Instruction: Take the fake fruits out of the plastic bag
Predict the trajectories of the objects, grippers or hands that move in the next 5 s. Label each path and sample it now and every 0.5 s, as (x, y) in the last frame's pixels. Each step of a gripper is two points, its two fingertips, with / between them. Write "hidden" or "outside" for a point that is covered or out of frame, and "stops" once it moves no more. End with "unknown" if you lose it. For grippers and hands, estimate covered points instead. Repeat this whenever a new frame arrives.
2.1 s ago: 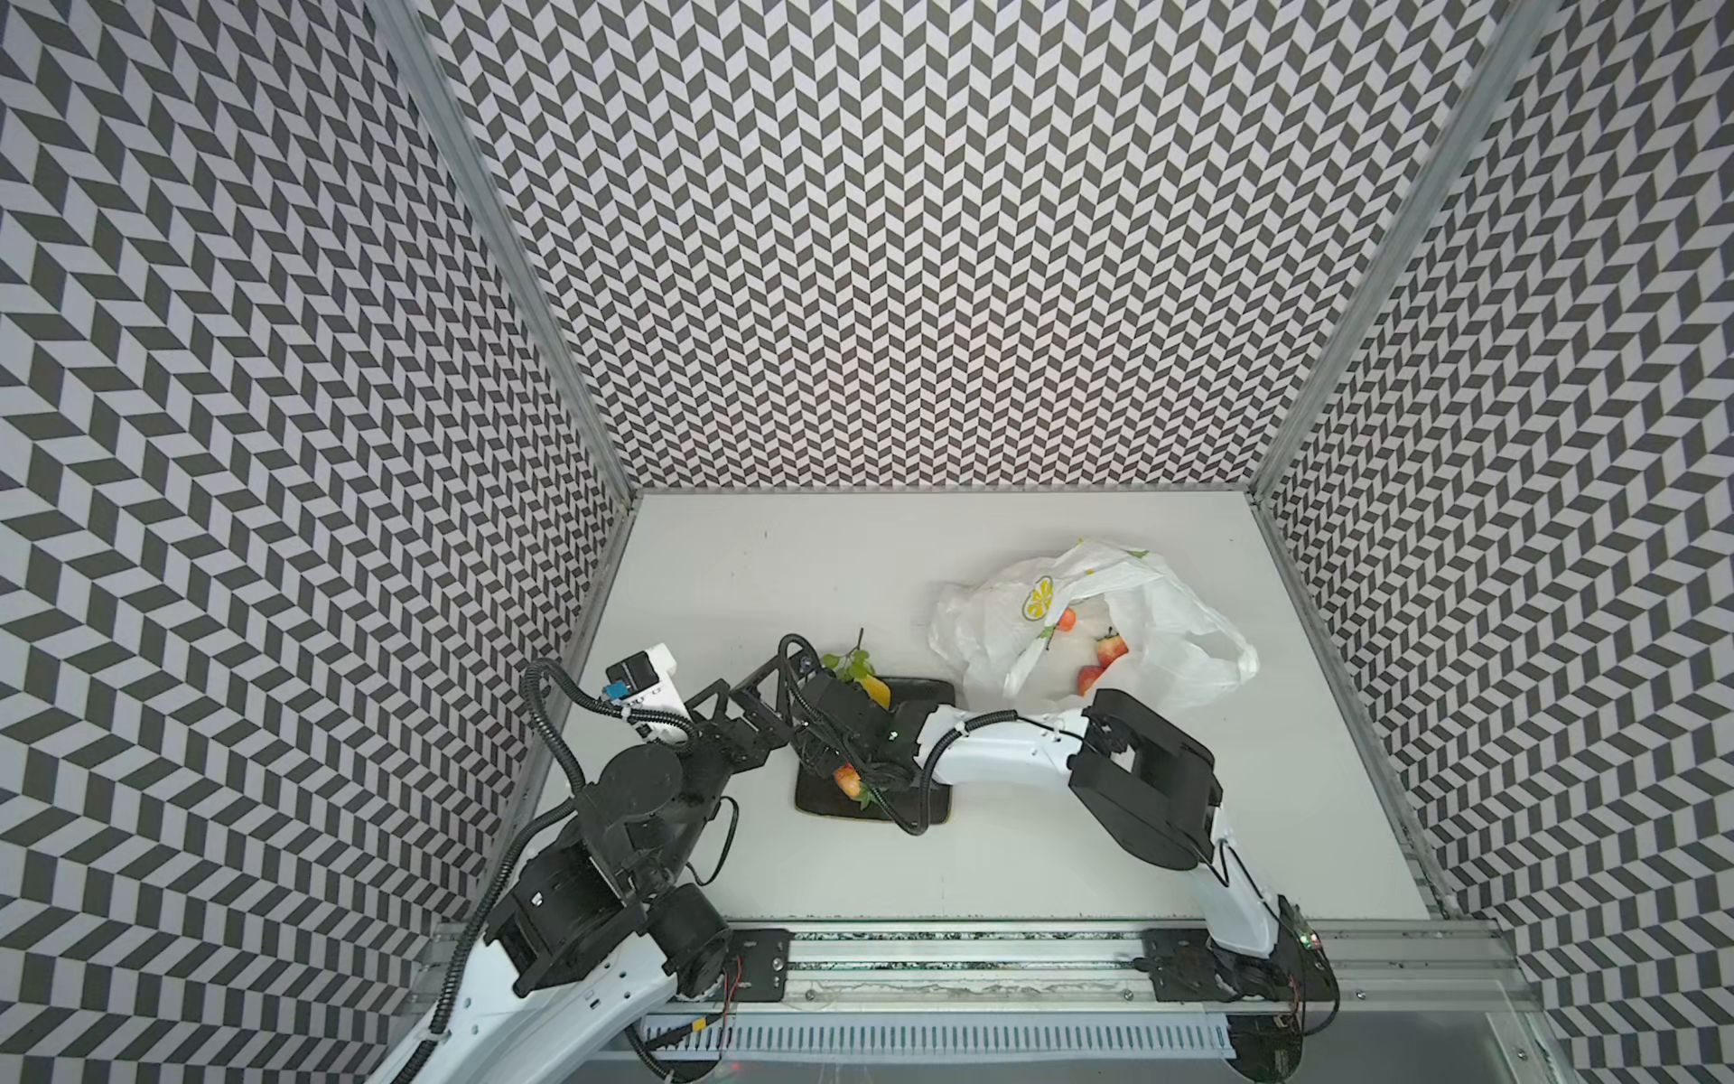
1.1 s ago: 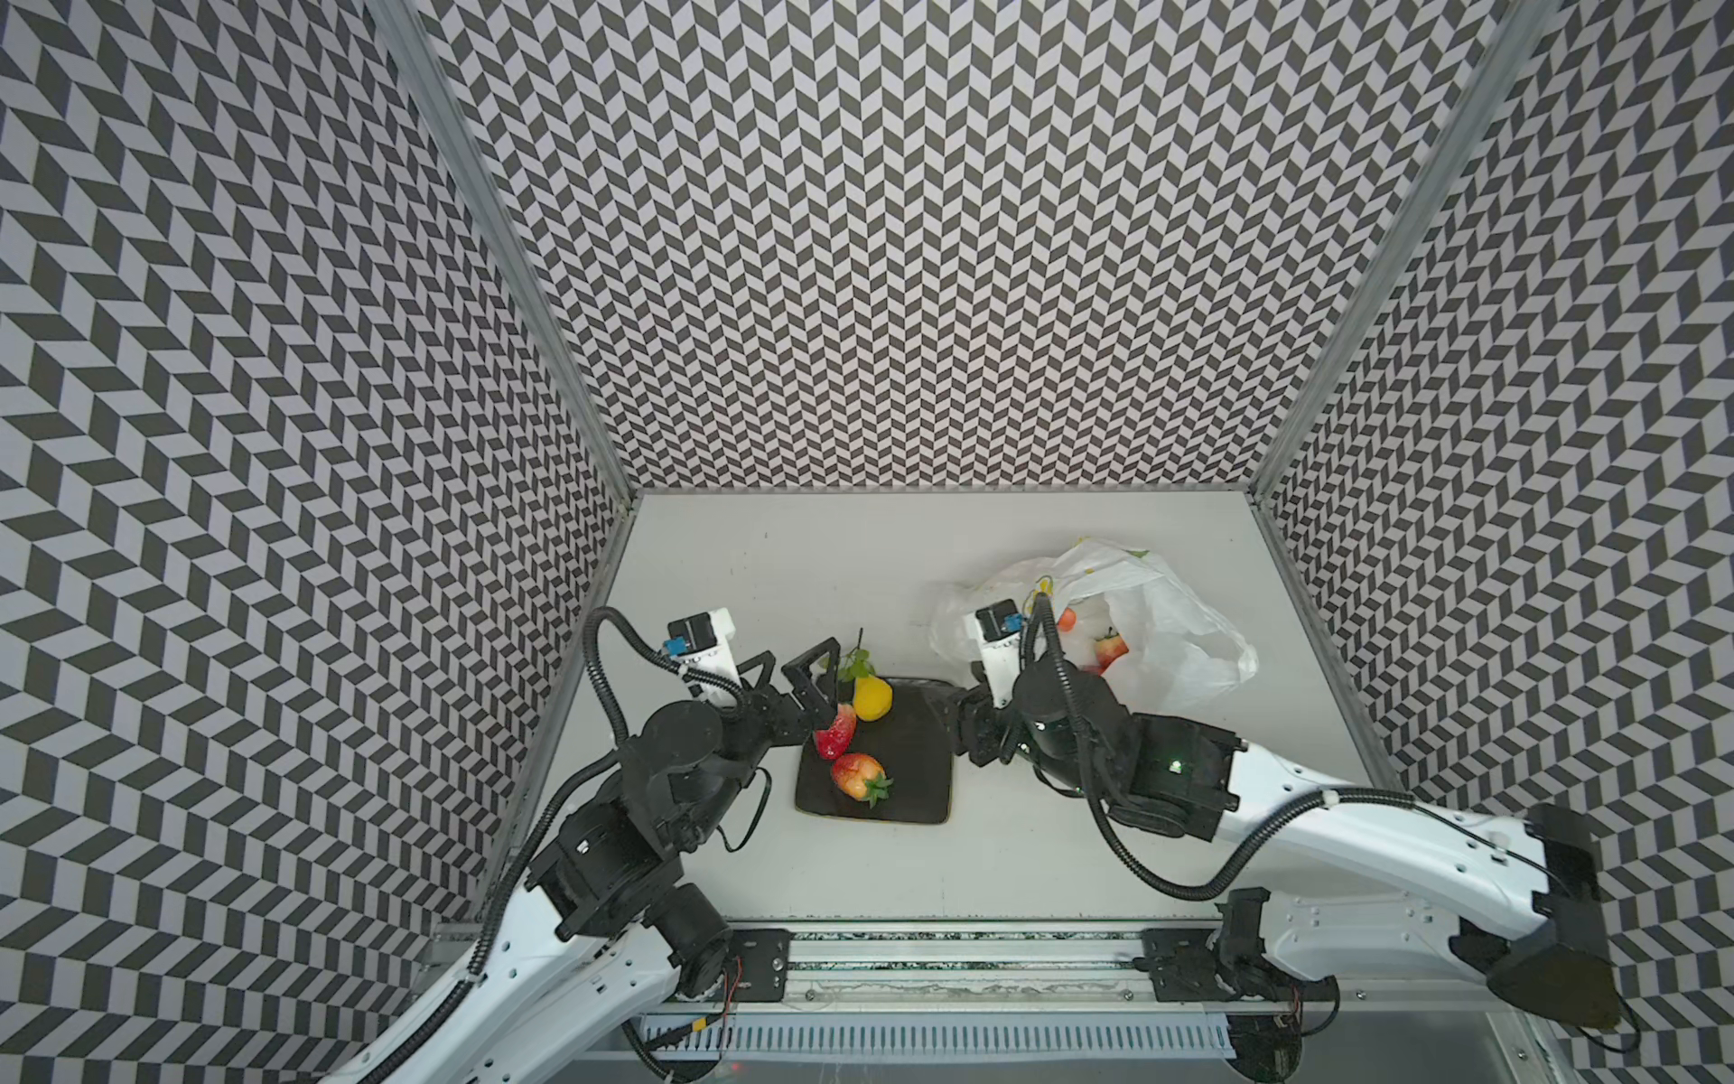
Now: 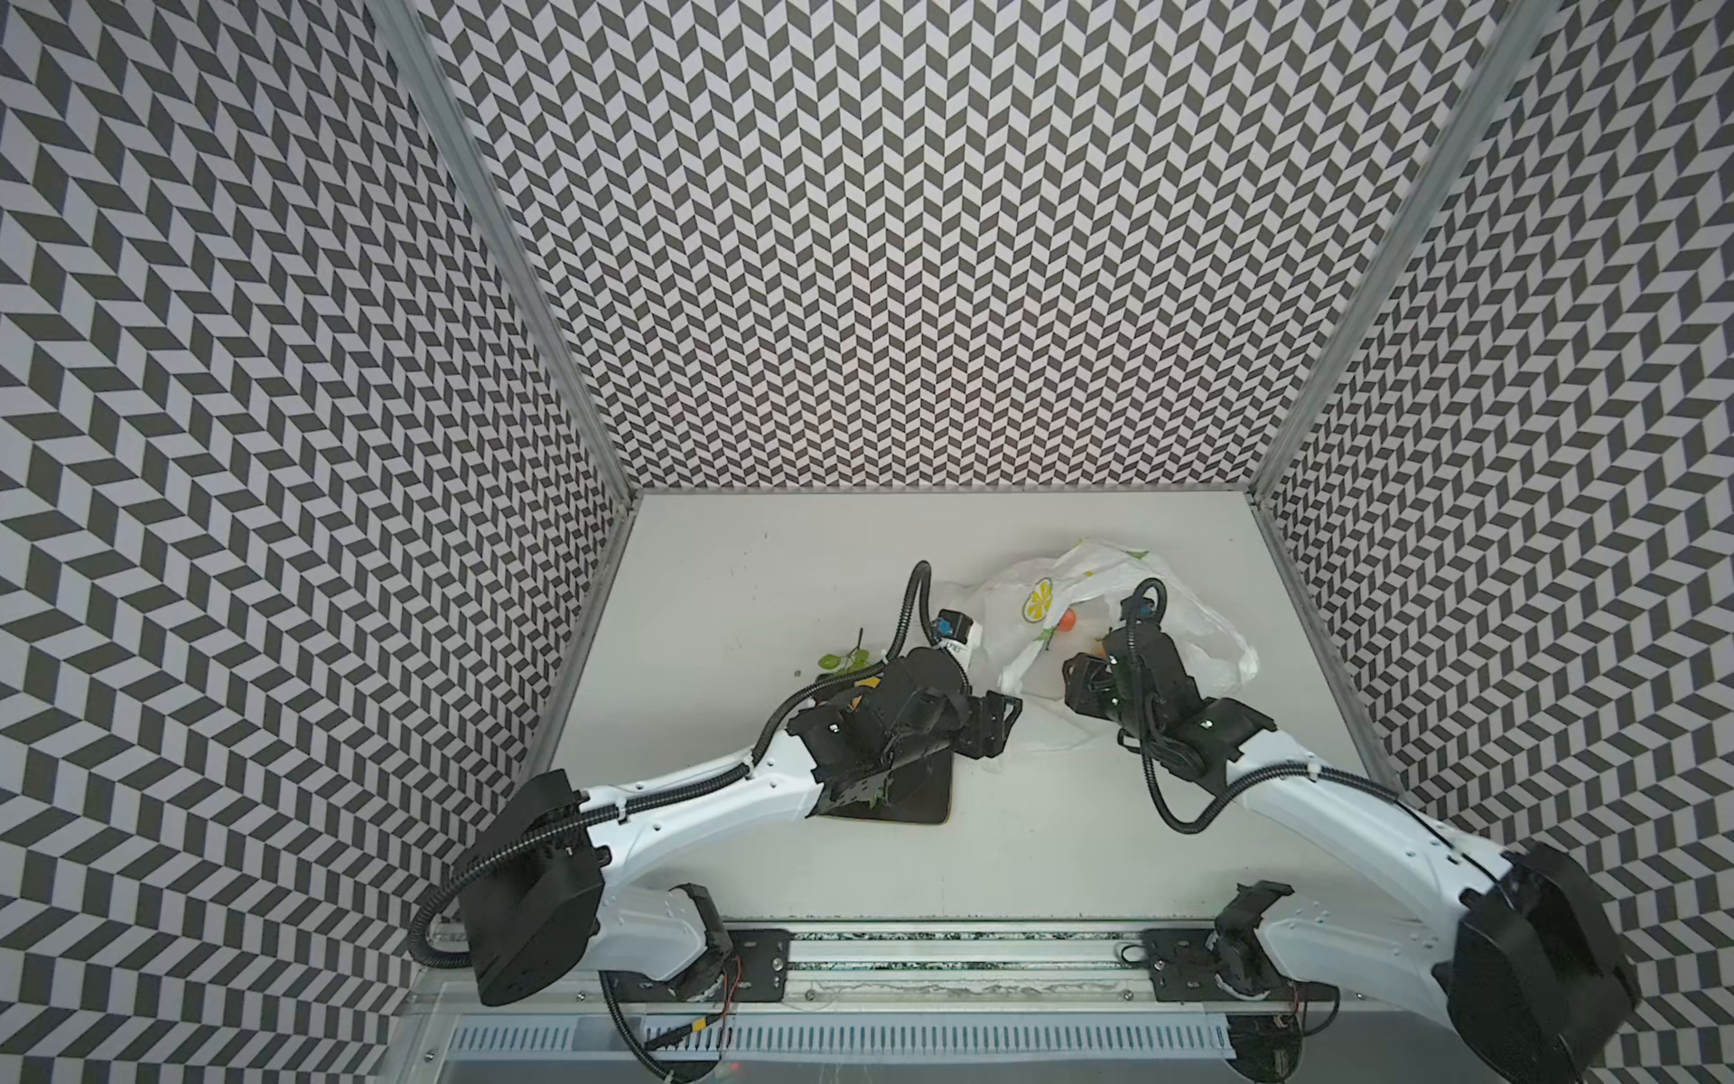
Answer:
white plastic bag: (1092, 629) (1092, 650) (1092, 664) (1087, 664) (1083, 664) (1079, 664) (1076, 664) (1082, 660) stops
large red-orange fake peach: hidden (1095, 677) hidden hidden hidden hidden hidden hidden (1084, 686) (1059, 691) (1038, 680)
small pinkish-red fake fruit: (1062, 621) (1059, 621) (1043, 650) stops
left gripper: (1021, 702)/(1005, 732) (1002, 702)/(997, 713) (994, 724)/(989, 732) (991, 712)/(986, 722) (988, 705)/(983, 716) (986, 706)/(981, 717) (984, 707)/(979, 718) (981, 706)/(977, 717) (978, 705)/(975, 715) (992, 688)/(975, 726) (937, 661)/(918, 707)
right gripper: (1065, 667)/(1070, 699) (1084, 707)/(1084, 737) (1078, 656)/(1076, 691) (1068, 656)/(1069, 689) (1060, 656)/(1063, 689) (1055, 657)/(1059, 691) (1050, 658)/(1055, 693) (1069, 664)/(1067, 701) (1087, 675)/(1076, 710) (1043, 688)/(1065, 718) (1016, 686)/(1049, 696)

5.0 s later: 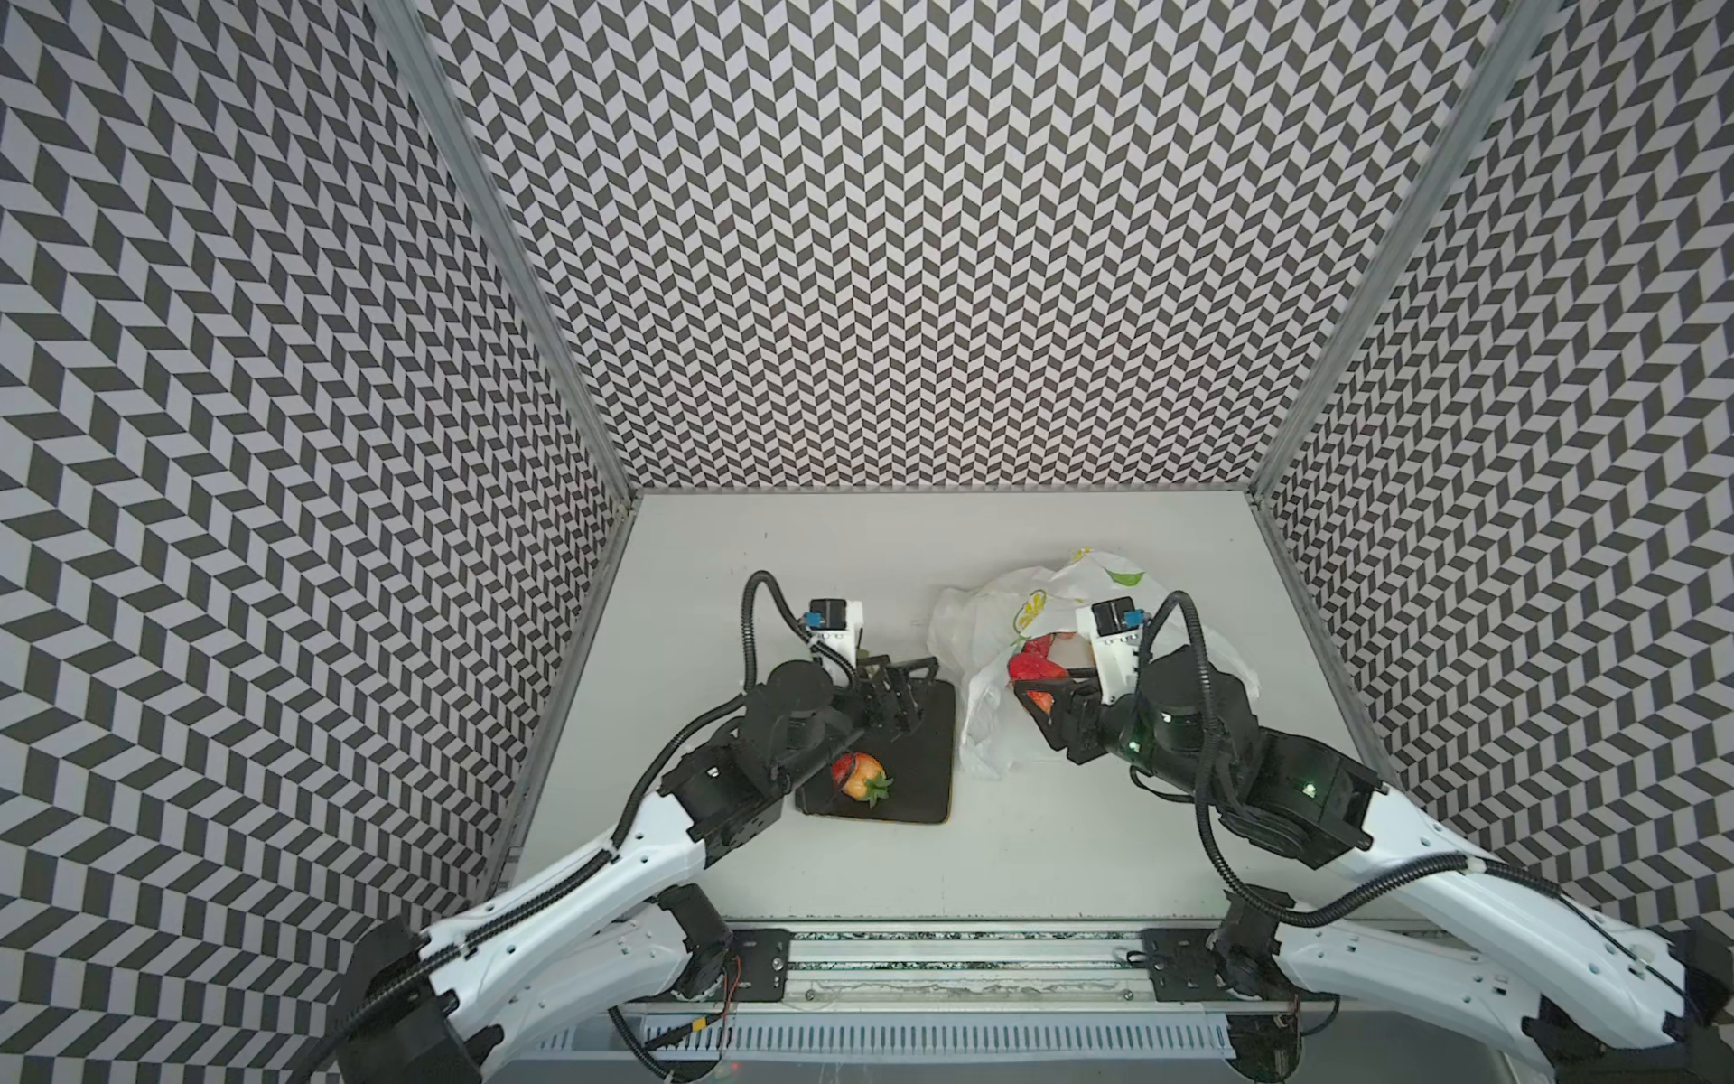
large red-orange fake peach: (1038, 680) (942, 727) (846, 773) (806, 790) (808, 789) hidden hidden (818, 789) (818, 789) hidden hidden
left gripper: (937, 661)/(918, 707) (841, 647)/(839, 701) (745, 632)/(760, 694) (701, 629)/(726, 696) (698, 633)/(725, 699) (704, 633)/(727, 699) (750, 630)/(759, 693) (877, 662)/(864, 709) (992, 717)/(968, 760) (1012, 719)/(990, 766) (1008, 707)/(993, 741)
right gripper: (1016, 686)/(1049, 696) (920, 731)/(954, 729) (824, 776)/(859, 762) (781, 794)/(819, 772) (771, 792)/(818, 766) (779, 785)/(822, 757) (857, 759)/(891, 746) (1003, 702)/(1023, 726) (1070, 656)/(1067, 701) (1070, 638)/(1065, 681) (1082, 615)/(1077, 657)

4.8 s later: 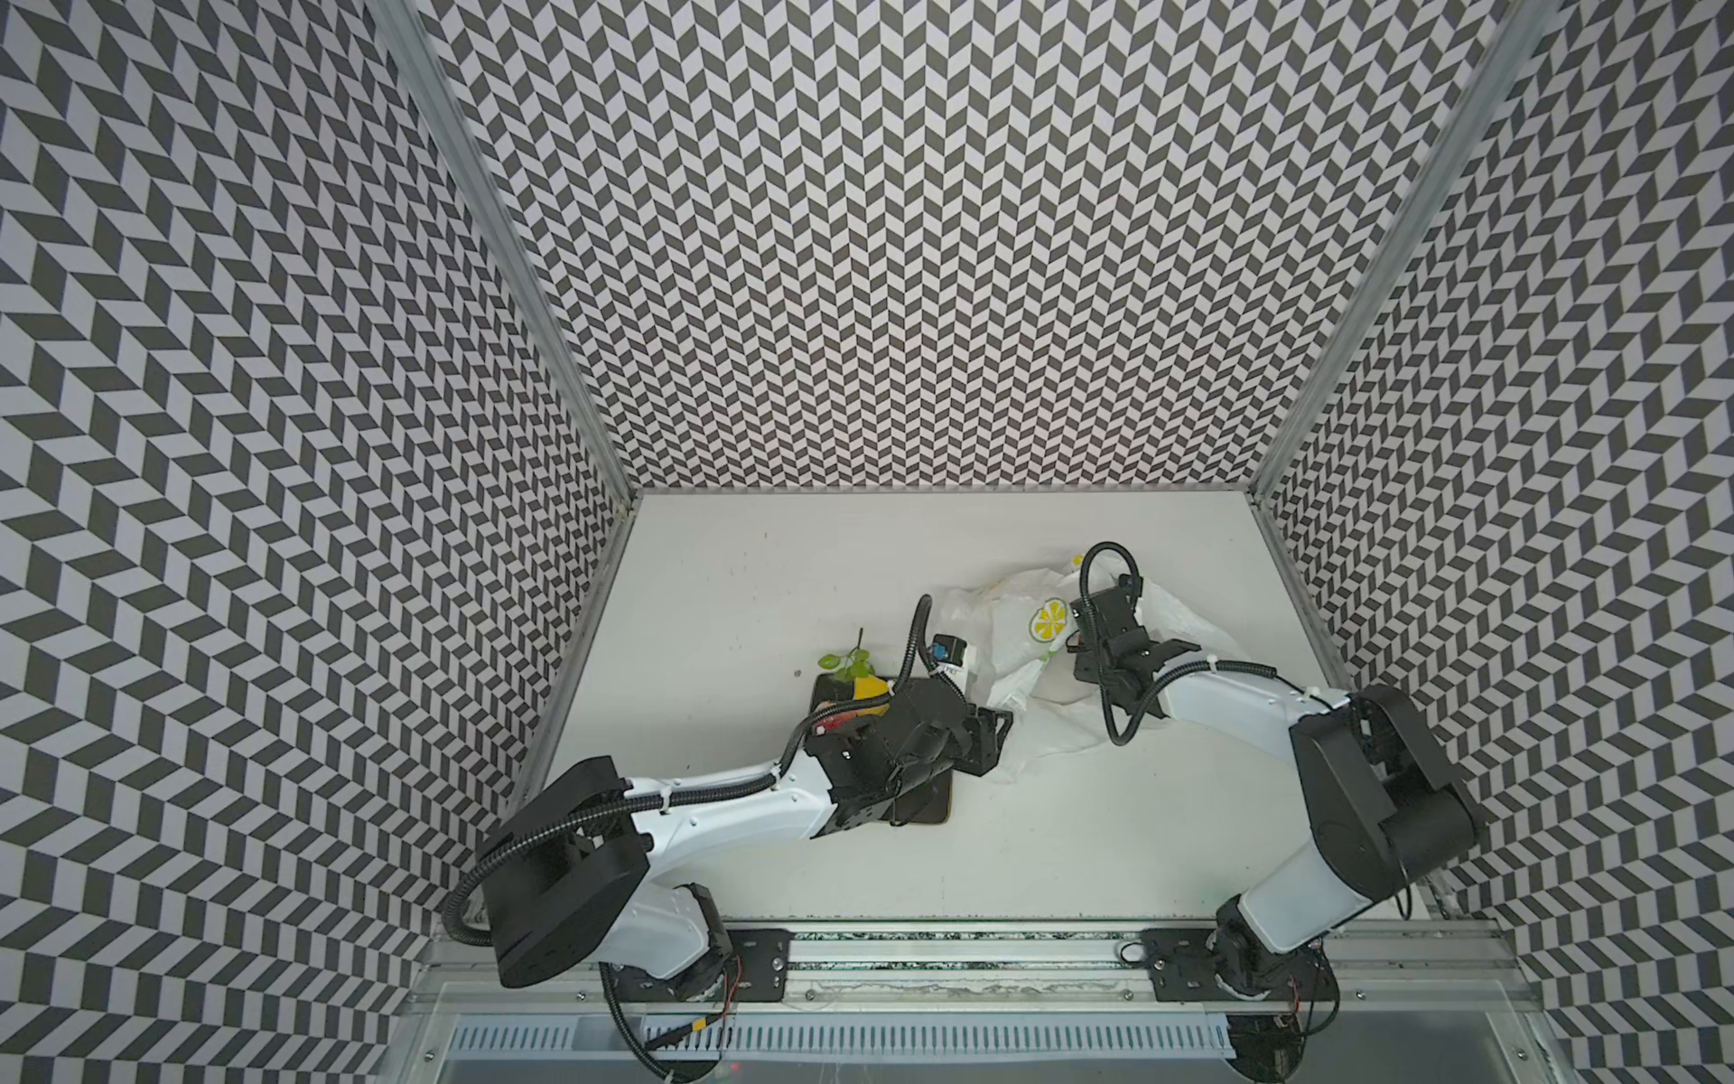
left gripper: (1013, 713)/(994, 753) (1000, 701)/(991, 725) (993, 699)/(988, 711) stops
right gripper: (1076, 618)/(1073, 661) (1088, 615)/(1080, 655) (1081, 620)/(1077, 657) (1081, 612)/(1078, 650) (1079, 609)/(1078, 647) (1077, 606)/(1078, 644) (1073, 608)/(1073, 640) (1060, 615)/(1049, 648) (1048, 621)/(1034, 663) (1053, 627)/(1045, 667) (1062, 630)/(1057, 667)

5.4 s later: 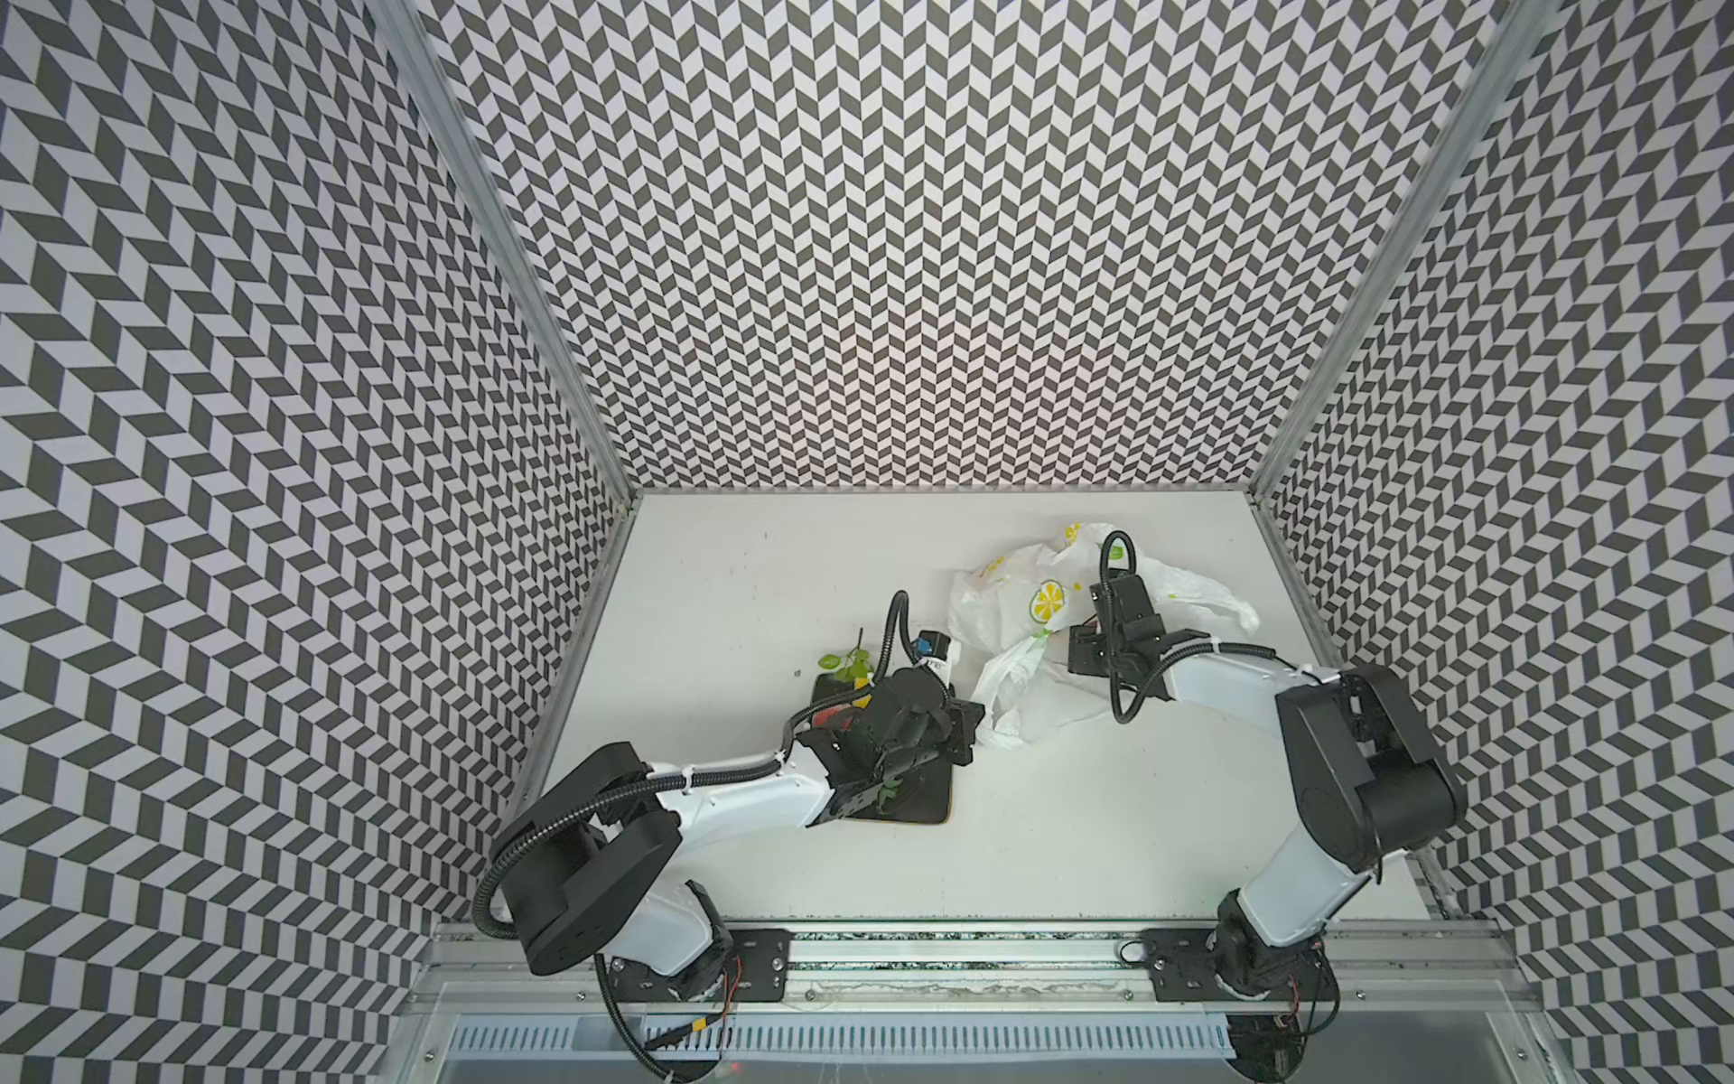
small pinkish-red fake fruit: hidden hidden hidden (1103, 653) (1090, 701) (1068, 693) (986, 702) (906, 728) (878, 737) (850, 746) (837, 751)
left gripper: (984, 707)/(978, 718) (984, 707)/(978, 718) (984, 707)/(978, 718) (984, 702)/(978, 713) (991, 697)/(986, 710) (992, 673)/(974, 717) (900, 637)/(894, 694) (817, 628)/(824, 688) (794, 636)/(805, 697) (772, 644)/(786, 706) (791, 646)/(799, 708)
right gripper: (1073, 626)/(1067, 664) (1073, 629)/(1067, 664) (1080, 629)/(1075, 661) (1091, 639)/(1096, 671) (1074, 688)/(1090, 720) (1046, 682)/(1068, 710) (968, 691)/(988, 720) (895, 716)/(913, 744) (867, 722)/(888, 751) (839, 729)/(862, 758) (905, 693)/(928, 731)

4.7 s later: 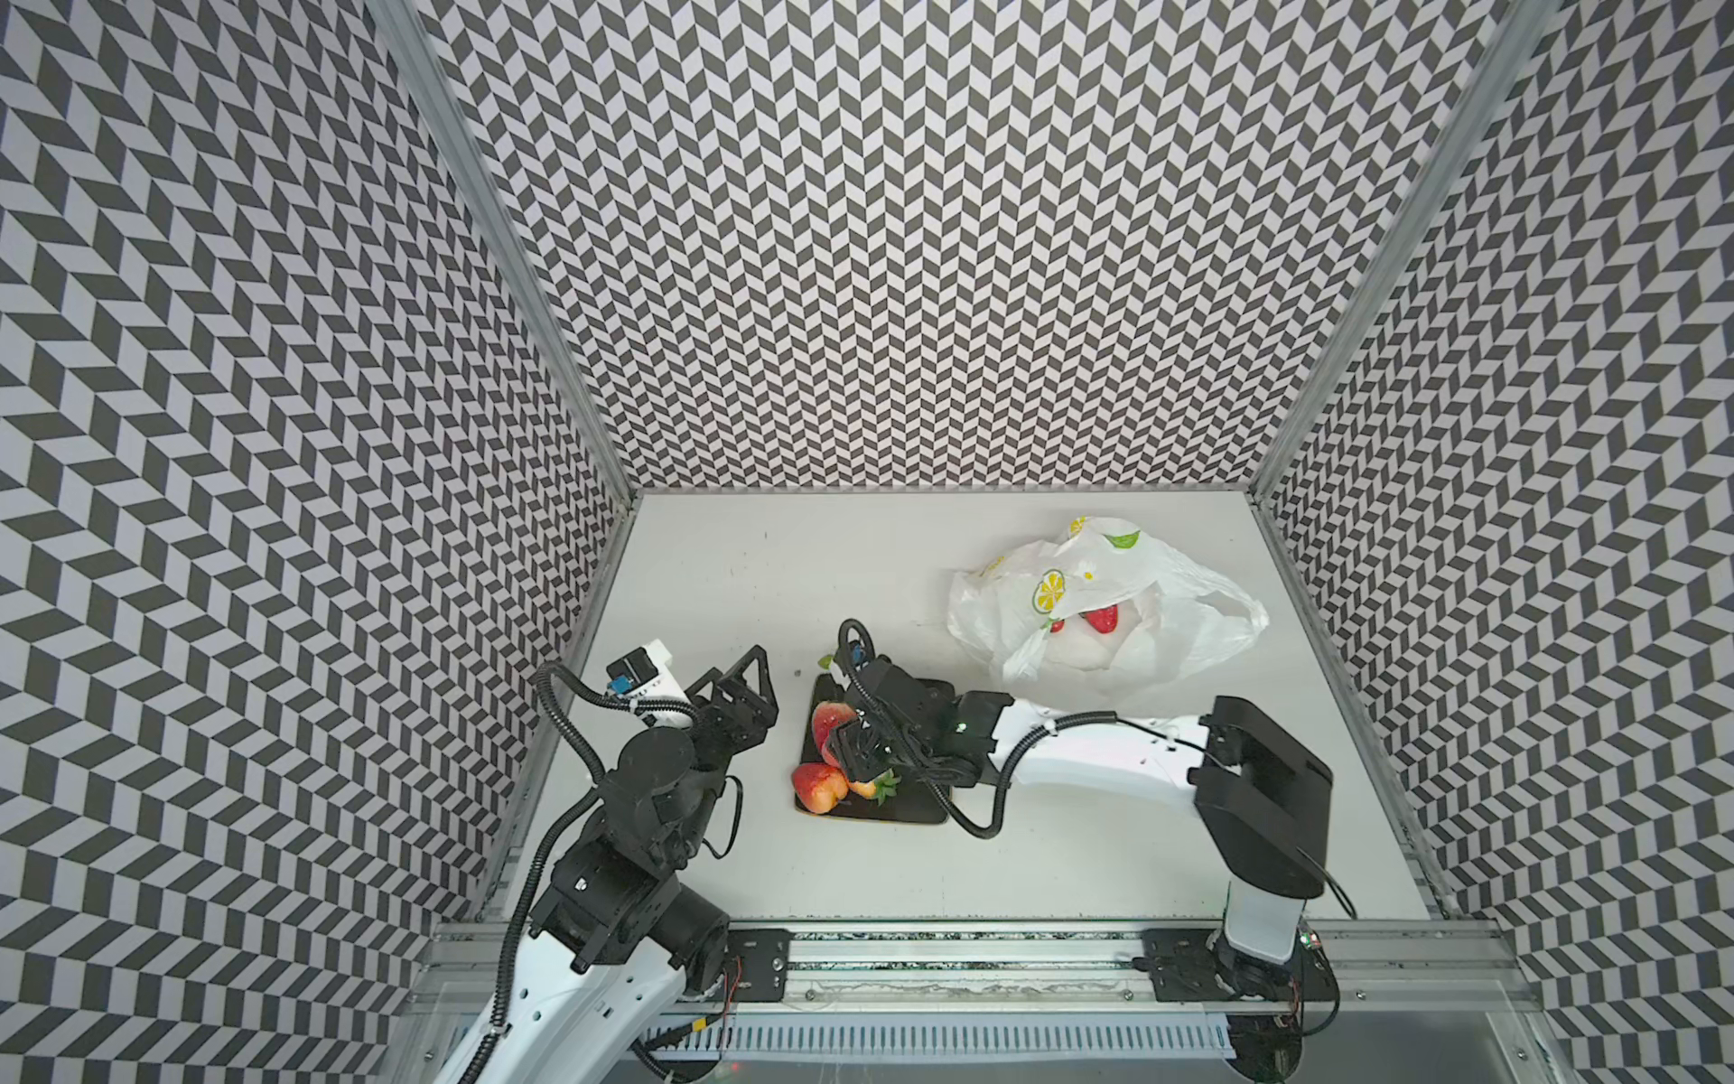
white plastic bag: (1100, 610) (1100, 610) (1102, 611) (1104, 613) (1116, 614) (1136, 623) (1132, 664) (1112, 669) (1098, 668) stops
red-yellow fake strawberry: (1100, 615) (1100, 615) (1100, 615) (1100, 615) (1101, 613) (1111, 620) (1134, 652) (1127, 642) hidden hidden hidden
left gripper: (761, 648)/(778, 710) (828, 645)/(829, 707) (961, 648)/(949, 704) (1066, 643)/(1046, 692) (1067, 609)/(1055, 642) (1088, 614)/(1081, 629) (1053, 667)/(1048, 681) (1032, 680)/(1027, 694) stops
right gripper: (826, 732)/(851, 762) (963, 668)/(984, 711) (1033, 660)/(1050, 700) (1085, 653)/(1099, 691) (1074, 653)/(1087, 689) (1088, 660)/(1102, 695) (1088, 673)/(1106, 703) (1071, 659)/(1087, 689) (1055, 652)/(1058, 682) (1049, 647)/(1047, 679) (1064, 645)/(1069, 680)

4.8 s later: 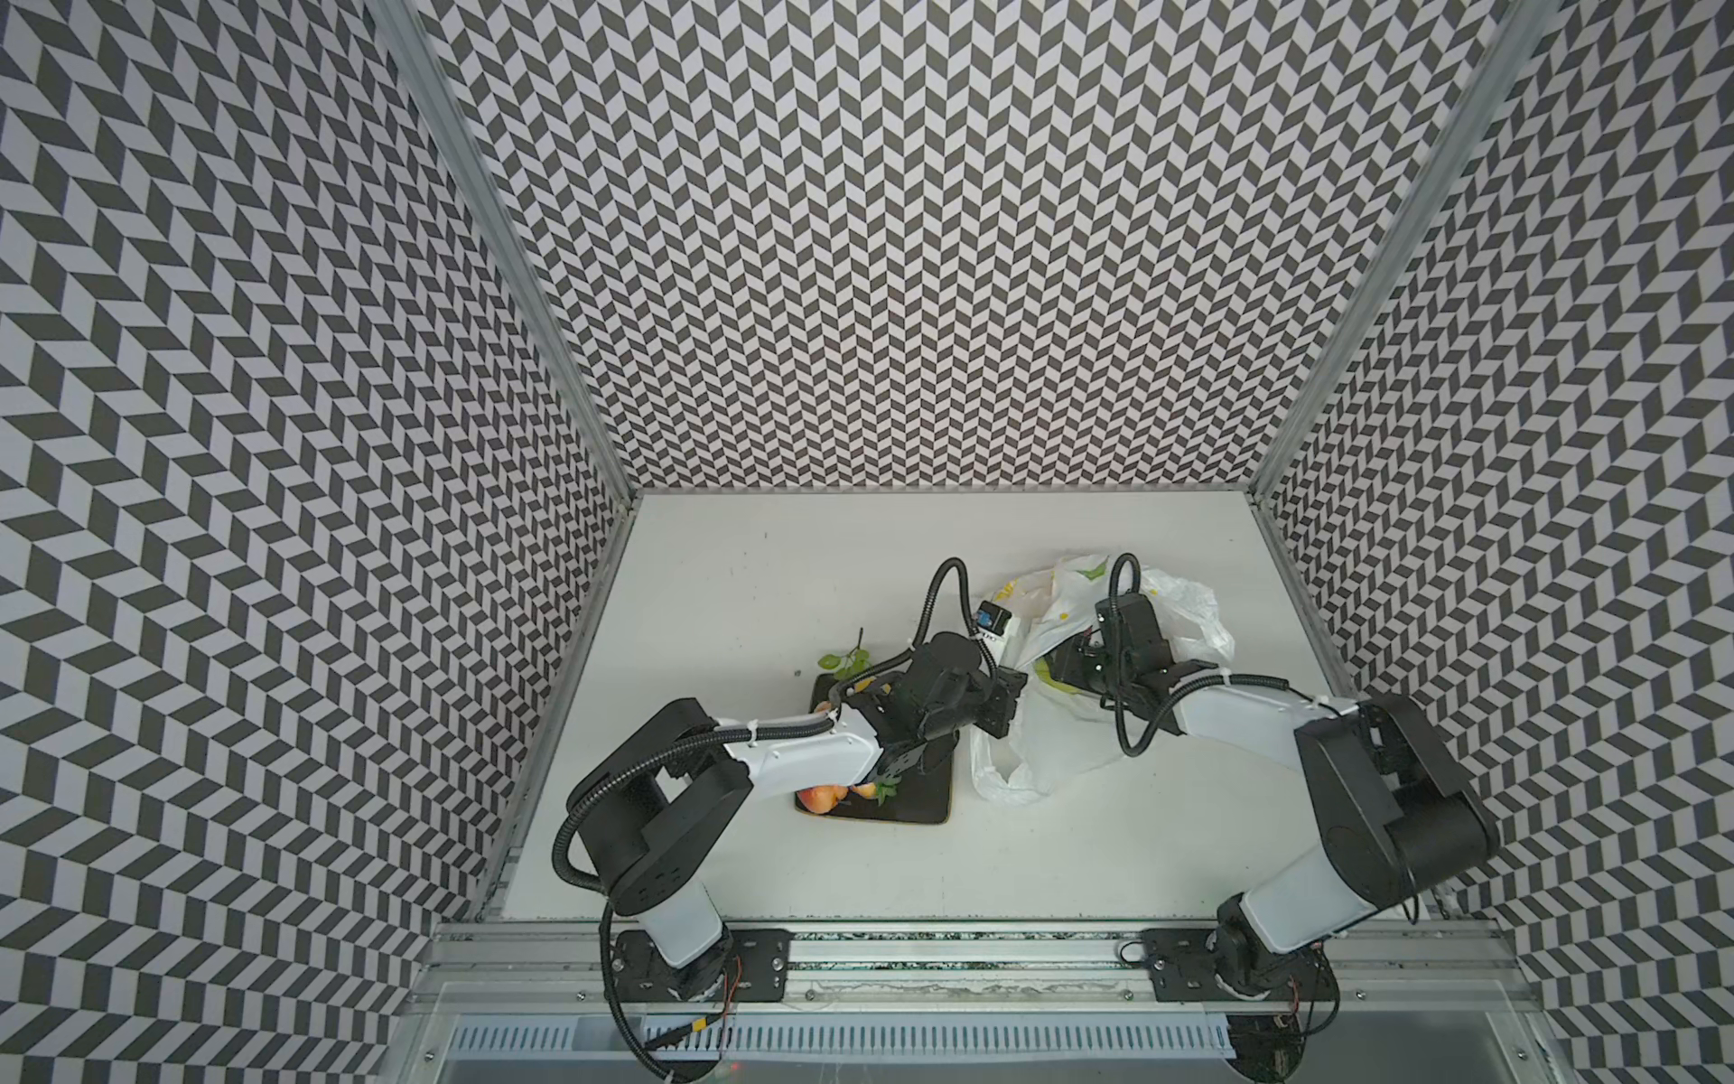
white plastic bag: (1095, 667) (1105, 664) (1118, 663) (1125, 660) stops
red-yellow fake strawberry: hidden (1122, 631) (1139, 642) (1155, 646) (1158, 650) (1163, 658) (1165, 664) (1165, 664) (1165, 664) (1165, 664) hidden
yellow-green fake pear: (1059, 667) (1076, 664) (1096, 678) (1103, 690) (1103, 696) (1107, 701) stops
left gripper: (1027, 677)/(1021, 691) (1027, 675)/(1021, 688) (1038, 666)/(1029, 686) (1052, 659)/(1037, 693) (1070, 705)/(1059, 743) (1099, 726)/(1090, 767) (1130, 701)/(1123, 745) (1135, 691)/(1130, 736) (1135, 691)/(1130, 732) (1132, 691)/(1127, 732) (1116, 688)/(1111, 729)
right gripper: (1054, 645)/(1057, 680) (1078, 645)/(1087, 680) (1098, 658)/(1109, 698) (1102, 667)/(1116, 711) (1099, 670)/(1116, 715) (1099, 677)/(1121, 723) (1104, 686)/(1128, 730) (1106, 686)/(1130, 732) (1108, 686)/(1130, 732) (1103, 680)/(1132, 734) (1097, 648)/(1127, 707)

